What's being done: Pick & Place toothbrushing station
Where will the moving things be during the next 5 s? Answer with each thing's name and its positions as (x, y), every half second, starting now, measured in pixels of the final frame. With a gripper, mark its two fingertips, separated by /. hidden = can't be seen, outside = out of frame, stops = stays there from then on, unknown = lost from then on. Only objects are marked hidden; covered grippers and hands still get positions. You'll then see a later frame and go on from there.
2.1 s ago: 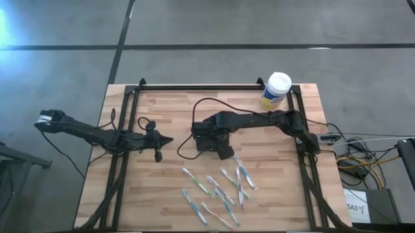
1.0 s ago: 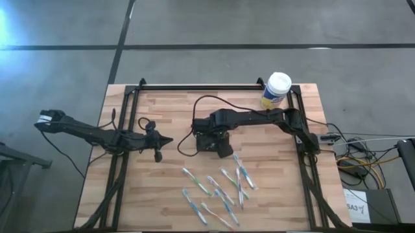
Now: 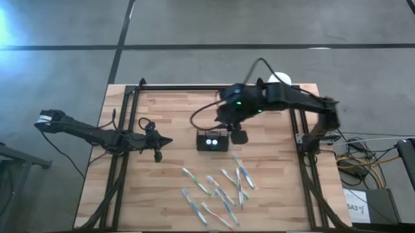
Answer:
blue and white toothbrush: (244, 172) (244, 172) (244, 172) (244, 172) (244, 172) (244, 172) (244, 172) (243, 172) (246, 160) (241, 150) (241, 135)
robot's right gripper: (217, 129)/(216, 123) (232, 136)/(232, 134) (239, 139)/(239, 139) (242, 147)/(242, 147) (240, 160)/(240, 160) (238, 165)/(238, 165) (237, 166)/(240, 162) (236, 164)/(239, 159) (239, 157)/(239, 156) (233, 142)/(233, 142) (233, 129)/(233, 129)

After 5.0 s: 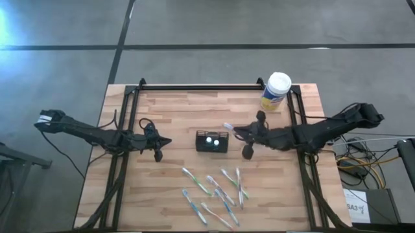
blue and white toothbrush: (241, 135) (232, 133) (223, 131) (215, 134) (209, 138) (209, 139) (207, 140) (204, 139) (201, 135) stops
robot's left gripper: (171, 140)/(171, 140) (171, 140)/(171, 140) (171, 139)/(171, 139) (177, 137)/(177, 138) (196, 128)/(198, 140) (207, 129)/(209, 141) (208, 135)/(209, 136) (200, 133)/(200, 134) (196, 126)/(197, 127) (199, 128)/(200, 128) (200, 130)/(201, 132)
robot's right gripper: (233, 129)/(233, 129) (228, 123)/(228, 123) (213, 121)/(213, 121) (212, 127)/(212, 127) (206, 133)/(206, 133) (206, 134)/(206, 134) (206, 135)/(206, 135) (221, 137)/(221, 137) (235, 152)/(235, 152) stops

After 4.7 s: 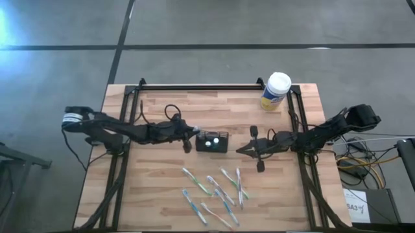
robot's left gripper: (200, 129)/(200, 130) (200, 128)/(202, 133) (193, 121)/(196, 133) (176, 137)/(176, 140) (173, 149)/(173, 149) (173, 151)/(173, 151) (173, 150)/(173, 151) (172, 154)/(172, 155) stops
robot's right gripper: (236, 151)/(236, 151) (236, 151)/(236, 151) (236, 151)/(236, 151) (235, 151)/(235, 151) (233, 153)/(233, 153) (225, 157)/(225, 156) (212, 167)/(212, 167) (235, 181)/(235, 181) (244, 178)/(244, 178) (240, 178)/(245, 173) (237, 181)/(242, 176)

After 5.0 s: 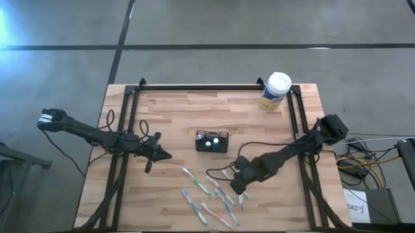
purple and white toothbrush: (240, 188) (240, 184) (241, 180) (225, 155) (224, 136) (230, 133) (225, 135) (222, 136) stops
robot's right gripper: (237, 181)/(242, 176) (237, 179)/(240, 175) (234, 176)/(234, 175) (215, 150)/(215, 149) (220, 126)/(220, 126) (226, 125)/(226, 125) (222, 130)/(222, 129) (220, 132)/(220, 131) (219, 133)/(223, 128) (221, 136)/(225, 129) (225, 162)/(227, 156)

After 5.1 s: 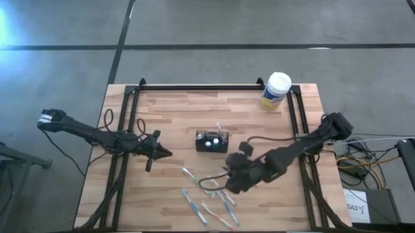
purple and white toothbrush: (221, 190) (221, 190) (221, 190) (222, 190) (222, 187) (220, 184) (217, 184) (221, 171) (227, 154) (228, 140) (223, 136)
robot's right gripper: (223, 168)/(225, 162) (218, 186)/(219, 180) (214, 185)/(216, 180) (212, 186)/(214, 181) (212, 183)/(213, 179) (211, 181)/(211, 180) (207, 178)/(207, 178) (202, 174)/(202, 173) (215, 152)/(215, 151) (222, 133)/(222, 133) (217, 127)/(218, 127)

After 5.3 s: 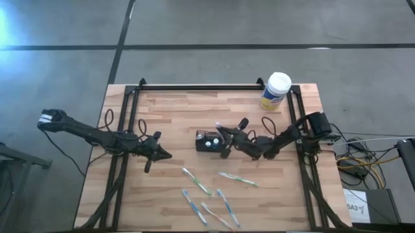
light blue toothbrush: (229, 208) (229, 208) (229, 208) (229, 208) (229, 208) (229, 208) (229, 208) (228, 205) (224, 199) (210, 173) (195, 158)
robot's left gripper: (171, 156)/(171, 157) (171, 156)/(171, 157) (171, 156)/(171, 157) (171, 156)/(171, 157) (171, 156)/(171, 157) (171, 156)/(171, 157) (171, 157)/(171, 157) (171, 157)/(171, 157) (171, 157)/(171, 157) (171, 154)/(170, 156) (171, 145)/(167, 156)
robot's right gripper: (217, 127)/(218, 127) (216, 132)/(217, 132) (217, 136)/(218, 134) (220, 136)/(224, 131) (221, 161)/(223, 156) (222, 192)/(223, 187) (224, 204)/(226, 200) (225, 207)/(228, 203) (222, 194)/(222, 194) (204, 170)/(204, 170) (188, 151)/(188, 151)

